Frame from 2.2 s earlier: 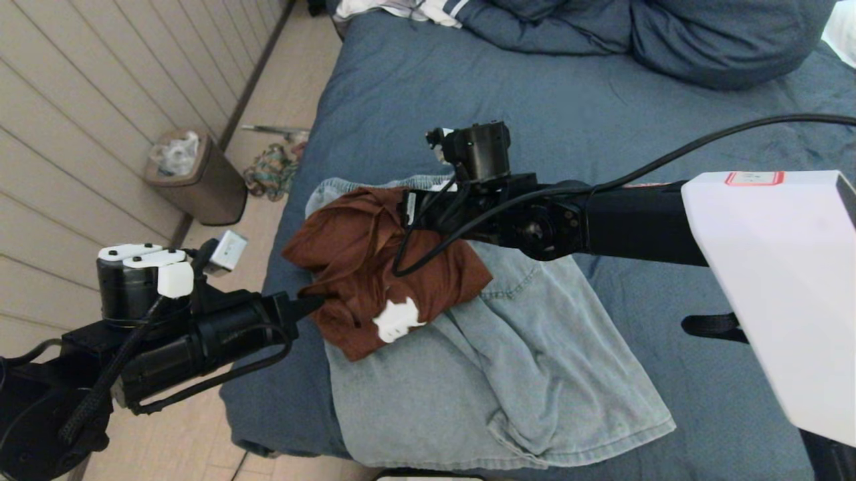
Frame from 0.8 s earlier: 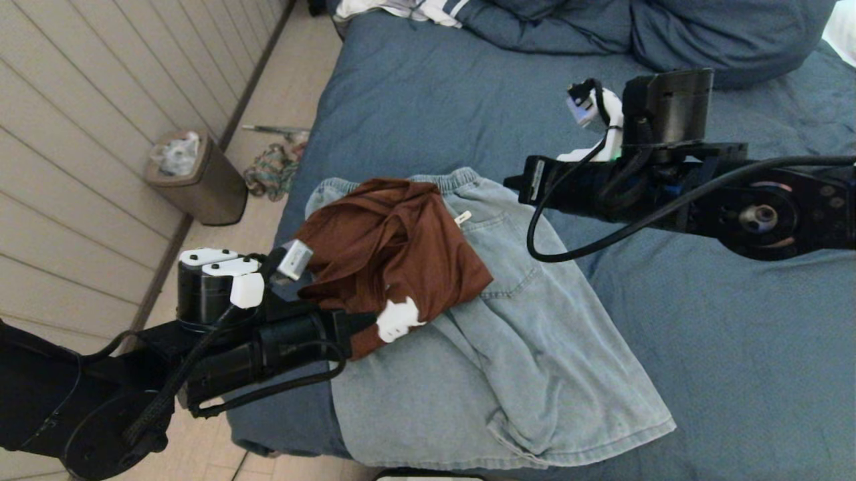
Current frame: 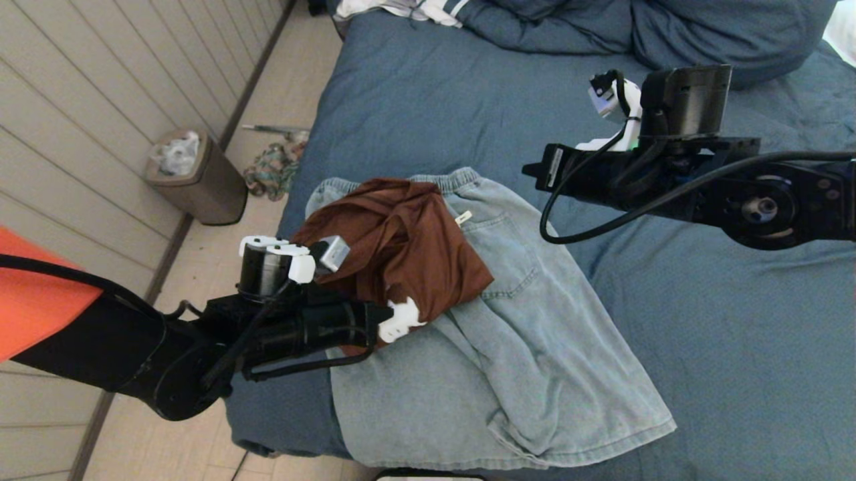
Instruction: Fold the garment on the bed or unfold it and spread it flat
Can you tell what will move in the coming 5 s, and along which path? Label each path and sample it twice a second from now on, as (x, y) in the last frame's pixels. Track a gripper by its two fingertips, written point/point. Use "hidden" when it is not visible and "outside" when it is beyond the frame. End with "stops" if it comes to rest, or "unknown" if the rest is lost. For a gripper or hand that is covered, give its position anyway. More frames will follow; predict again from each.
brown shirt with white print: (385, 266) (384, 263) (384, 252) (383, 251) (382, 252) (381, 253) (381, 252) (382, 250) (371, 246) stops
robot's left gripper: (393, 312)/(394, 312) (351, 273)/(352, 273) (346, 223)/(347, 222) (335, 177)/(336, 176) (331, 207)/(332, 207) (339, 274)/(341, 274) (384, 313)/(385, 313) (396, 297)/(397, 297) (359, 287)/(360, 287) (358, 296)/(359, 296) (359, 286)/(360, 286)
robot's right gripper: (522, 167)/(523, 168) (520, 170)/(522, 170) (518, 175)/(520, 175) (514, 181)/(516, 182) (488, 200)/(490, 200) (413, 237)/(415, 237) (376, 247)/(378, 247) (367, 243)/(368, 243) (400, 219)/(402, 218) (411, 207)/(412, 207) (422, 189)/(424, 189)

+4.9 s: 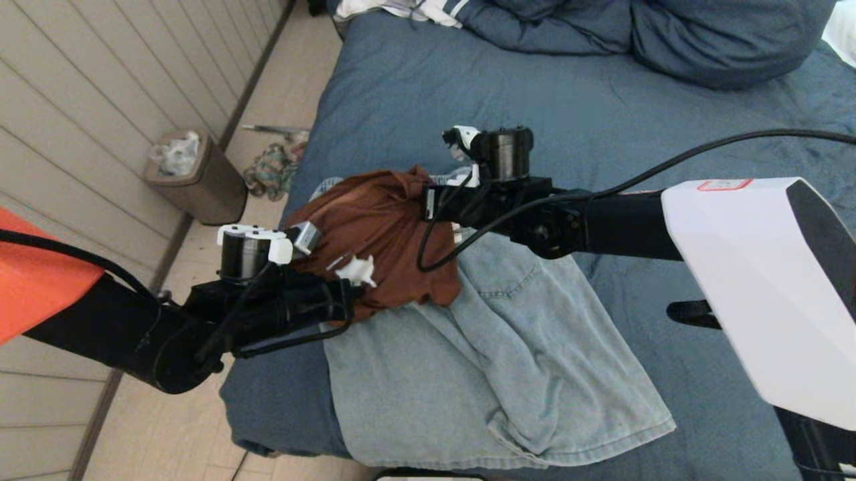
robot's left gripper: (361, 290)/(362, 290) (355, 278)/(356, 278) (355, 283)/(356, 283) (358, 298)/(359, 298) (339, 291)/(340, 291) (328, 285)/(329, 284) (322, 280)/(323, 280) (315, 272)/(316, 272) (302, 253)/(303, 252) (296, 249)/(297, 249) (299, 257)/(300, 257)
robot's right gripper: (417, 194)/(419, 194) (430, 184)/(431, 184) (442, 176)/(443, 176) (409, 252)/(411, 251) (388, 278)/(390, 278) (414, 274)/(415, 274) (449, 254)/(451, 254) (452, 234)/(453, 234) (444, 189)/(445, 190) (425, 189)/(427, 189) (439, 201)/(458, 200)

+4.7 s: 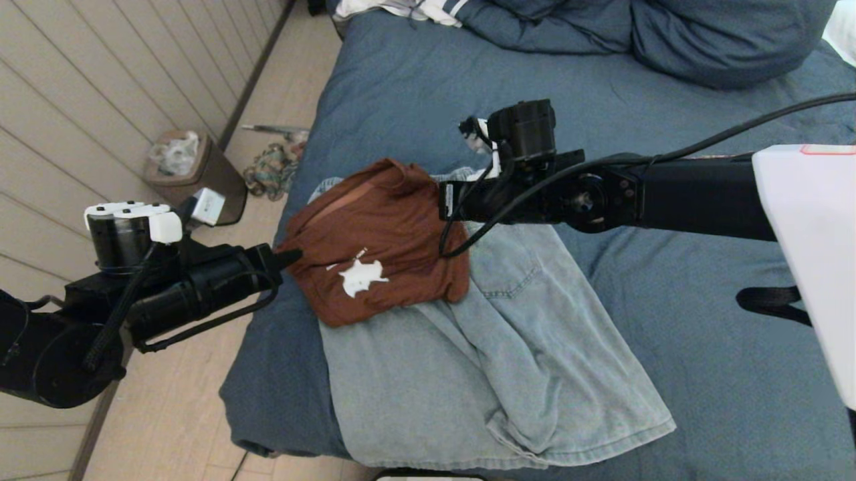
brown shirt with white print: (376, 243) (376, 243) (374, 246) (371, 249) (368, 253) (372, 254) (383, 244) (420, 224) (479, 204) (587, 196) (689, 202)
robot's left gripper: (297, 254)/(298, 253) (300, 258)/(301, 257) (306, 265)/(307, 265) (317, 276)/(317, 275) (320, 279)/(321, 279) (321, 281)/(322, 281) (321, 282)/(321, 282) (323, 285)/(324, 285) (323, 286)/(324, 286) (329, 291)/(330, 290) (342, 303)/(343, 303)
robot's right gripper: (434, 200)/(436, 200) (433, 203)/(462, 201) (401, 233)/(445, 227) (362, 261)/(414, 249) (372, 266)/(410, 257) (389, 264)/(396, 262) (398, 237)/(406, 236) (438, 207)/(445, 205) (507, 198)/(514, 198) (592, 215)/(599, 215) (719, 219)/(726, 221)

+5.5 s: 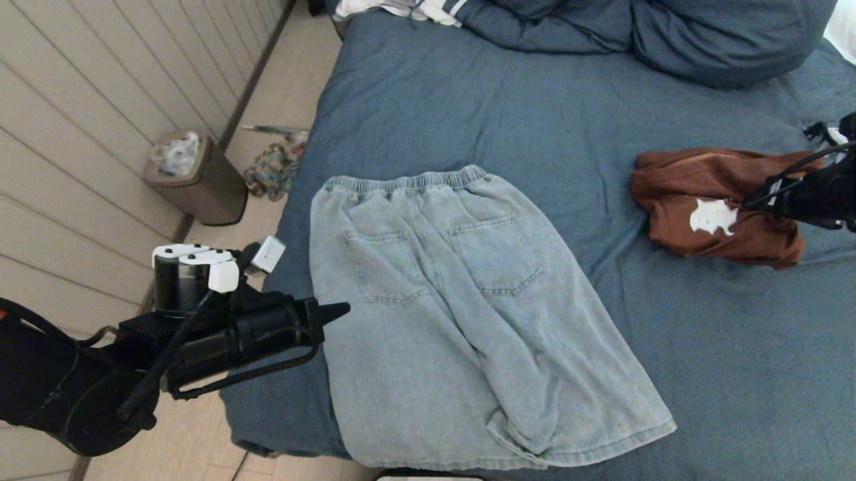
brown shirt with white print: (718, 206) (721, 213) (725, 221) stops
robot's left gripper: (345, 306)/(346, 306) (345, 307)/(346, 306) (344, 306)/(345, 306) (346, 308)/(347, 308) (348, 310)/(349, 310) (356, 315)/(357, 315) (346, 293)/(347, 292) (334, 255)/(335, 255) (318, 254)/(319, 254) (316, 264)/(317, 264) (315, 265)/(316, 264)
robot's right gripper: (757, 209)/(764, 211) (754, 214)/(775, 219) (752, 212)/(800, 226) (821, 232)/outside (847, 259)/(849, 260) (727, 281)/(729, 282) (619, 241)/(620, 242) (538, 204)/(551, 207) (504, 174)/(538, 183) (493, 188)/(535, 194) (497, 200)/(524, 203)

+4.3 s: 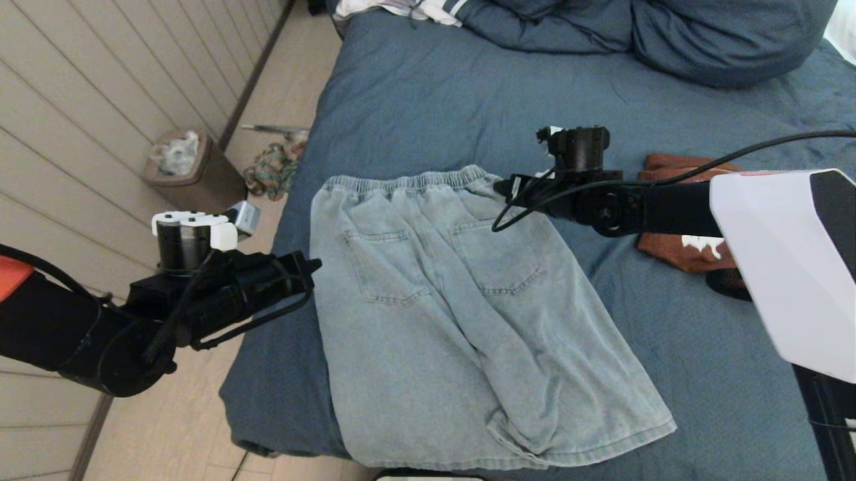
light blue denim shorts: (468, 330) (468, 330) (468, 330) (463, 329) (456, 329) (444, 334) (431, 340) stops
robot's left gripper: (316, 263)/(317, 263) (315, 265)/(316, 265) (315, 265)/(316, 265) (315, 266)/(316, 266) (308, 255)/(308, 255) (295, 241)/(296, 241) (288, 231)/(289, 231) (287, 230)/(288, 230) (288, 232)/(289, 231) (292, 238)/(293, 238) (322, 252)/(323, 252)
robot's right gripper: (496, 182)/(536, 189) (493, 197)/(530, 202) (507, 203)/(510, 203) (506, 185)/(507, 185) (446, 171)/(448, 171) (346, 212)/(348, 212) (313, 246)/(316, 246) (294, 259)/(306, 256) (277, 257)/(329, 244) (407, 223)/(416, 221) (503, 249)/(505, 249)

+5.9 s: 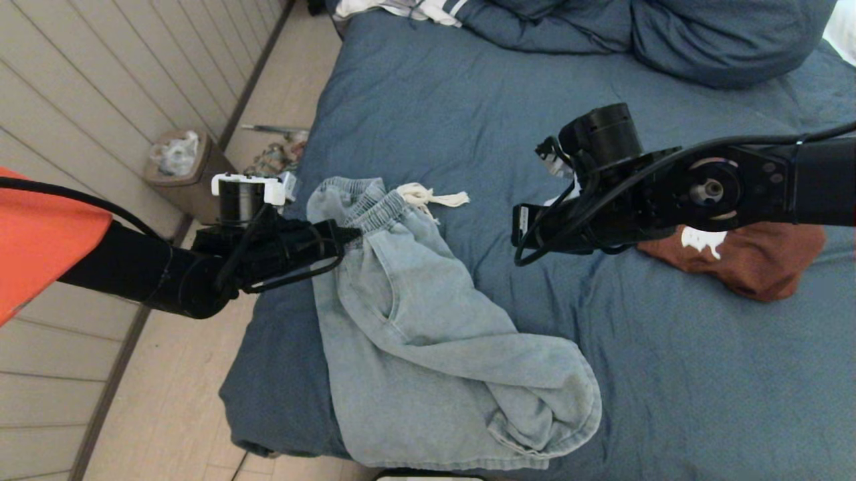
light blue denim shorts: (427, 343) (425, 342) (424, 341) (421, 340) (413, 337) stops
robot's left gripper: (330, 239)/(357, 230) (330, 250)/(367, 239) (350, 253)/(369, 248) (327, 215)/(332, 214) (302, 188)/(307, 186) (296, 211)/(312, 205) (273, 225)/(306, 212) (267, 262)/(281, 256) (282, 284)/(283, 284) (286, 290)/(287, 290) (292, 296)/(293, 295)
robot's right gripper: (512, 239)/(514, 239) (510, 243)/(512, 243) (509, 244)/(511, 244) (509, 244)/(511, 244) (509, 245)/(511, 245) (508, 247)/(510, 247) (509, 246)/(511, 246) (514, 248)/(516, 249) (539, 296)/(541, 295) (508, 331)/(542, 317) (475, 360)/(526, 337)

